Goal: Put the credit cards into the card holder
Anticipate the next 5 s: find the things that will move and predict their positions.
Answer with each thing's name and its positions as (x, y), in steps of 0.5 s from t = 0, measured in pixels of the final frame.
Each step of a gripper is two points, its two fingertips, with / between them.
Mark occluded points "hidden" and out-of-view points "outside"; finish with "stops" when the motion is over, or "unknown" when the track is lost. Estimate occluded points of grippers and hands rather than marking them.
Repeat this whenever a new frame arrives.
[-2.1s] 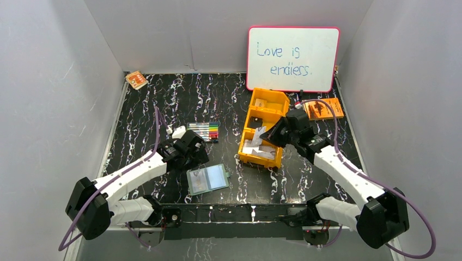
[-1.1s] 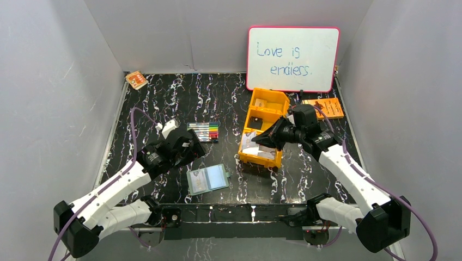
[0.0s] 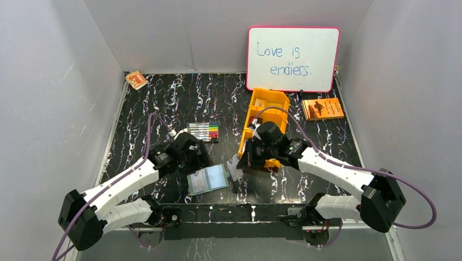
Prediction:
silver credit card: (235, 167) (239, 175) (239, 175) (237, 179) (233, 180) (230, 181) (228, 181) (225, 184) (221, 186) (216, 186) (214, 185)
robot's left gripper: (195, 171)/(212, 164) (204, 171)/(219, 167) (203, 172)/(215, 170) (205, 173)/(209, 172) (205, 173)/(207, 173) (205, 173)/(207, 173) (205, 173)/(207, 173) (203, 174)/(207, 173) (199, 170)/(212, 167) (193, 172)/(208, 167) (193, 172)/(208, 167)
robot's right gripper: (237, 166)/(237, 166) (242, 174)/(242, 174) (242, 174)/(242, 174) (240, 178)/(240, 178) (235, 179)/(235, 179) (232, 179)/(232, 179) (229, 179)/(229, 179) (226, 183)/(226, 183) (219, 183)/(219, 183) (215, 184)/(215, 184) (214, 183)/(214, 183)

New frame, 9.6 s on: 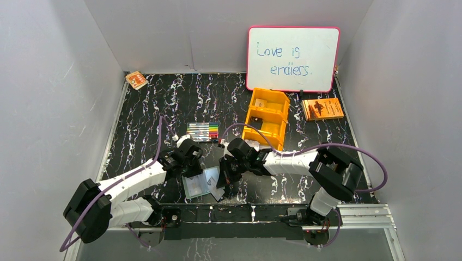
silver credit card: (215, 187) (218, 186) (214, 190) (215, 187) (220, 182) (213, 182) (220, 181) (228, 181) (228, 180) (217, 174) (213, 176)
green card holder with clear sleeves: (203, 182) (203, 182) (203, 182) (203, 182) (204, 181) (204, 181) (204, 181) (211, 174) stops
robot's left gripper: (199, 172)/(202, 171) (198, 171)/(200, 171) (197, 172)/(199, 171) (195, 172)/(199, 171) (192, 174)/(196, 173) (191, 176)/(192, 176) (191, 176)/(193, 175) (199, 165)/(202, 164) (187, 166)/(201, 161) (184, 173)/(196, 167) (182, 177)/(193, 172)
robot's right gripper: (217, 186)/(217, 186) (221, 182)/(221, 182) (216, 188)/(216, 188) (218, 185)/(218, 185) (221, 179)/(221, 179) (214, 180)/(214, 180) (224, 180)/(224, 180) (230, 179)/(230, 179) (231, 178)/(231, 178) (217, 173)/(217, 173) (216, 174)/(216, 174)

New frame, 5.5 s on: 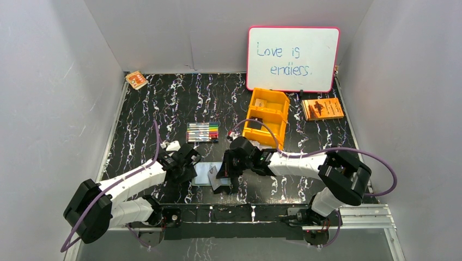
silver credit card: (214, 178) (215, 179) (215, 179) (214, 179) (214, 178) (213, 176) (213, 172) (212, 170) stops
robot's left gripper: (182, 180)/(192, 175) (183, 180)/(192, 176) (183, 180)/(192, 176) (183, 180)/(192, 176) (184, 179)/(193, 175) (186, 179)/(194, 175) (188, 178)/(195, 175) stops
robot's right gripper: (217, 176)/(217, 176) (219, 178)/(219, 178) (217, 177)/(217, 177) (217, 177)/(217, 177) (216, 176)/(216, 176) (216, 173)/(216, 173) (215, 170)/(215, 170) (214, 168)/(214, 168) (212, 167)/(212, 167) (213, 172)/(216, 173) (211, 172)/(217, 173)

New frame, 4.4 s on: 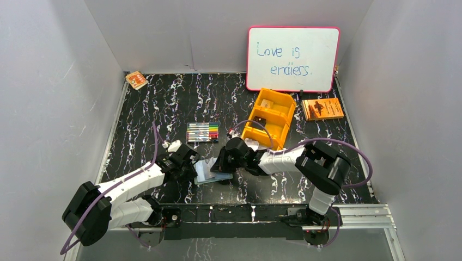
robot's right gripper: (212, 169)/(213, 169) (212, 172)/(217, 173) (210, 173)/(216, 173) (205, 175)/(214, 173) (208, 174)/(218, 172) (215, 167)/(219, 166) (219, 163)/(219, 163) (217, 167)/(217, 167) (215, 169)/(215, 169) (217, 163)/(222, 162) (234, 166)/(245, 164)

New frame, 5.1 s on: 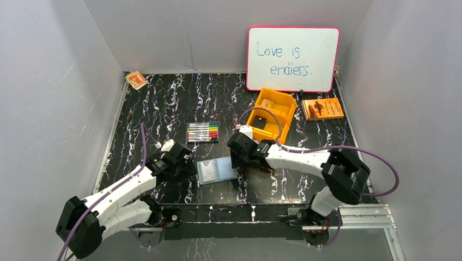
green card holder with clear sleeves: (217, 170) (217, 170) (211, 171) (203, 171) (200, 171) stops
robot's left gripper: (182, 179)/(195, 172) (182, 180)/(195, 173) (182, 181)/(194, 174) (181, 182)/(190, 177) (178, 176)/(184, 170) (176, 173)/(181, 168) (175, 173)/(180, 167) (174, 172)/(182, 165) (177, 172)/(190, 163) (180, 174)/(194, 166) (182, 174)/(193, 168)
robot's right gripper: (234, 163)/(244, 162) (238, 162)/(239, 162) (231, 163)/(231, 163) (213, 159)/(213, 159) (202, 161)/(202, 161) (187, 164)/(187, 164) (179, 162)/(192, 159) (205, 159)/(207, 159) (204, 173)/(205, 173) (202, 174)/(206, 174) (204, 174)/(211, 173)

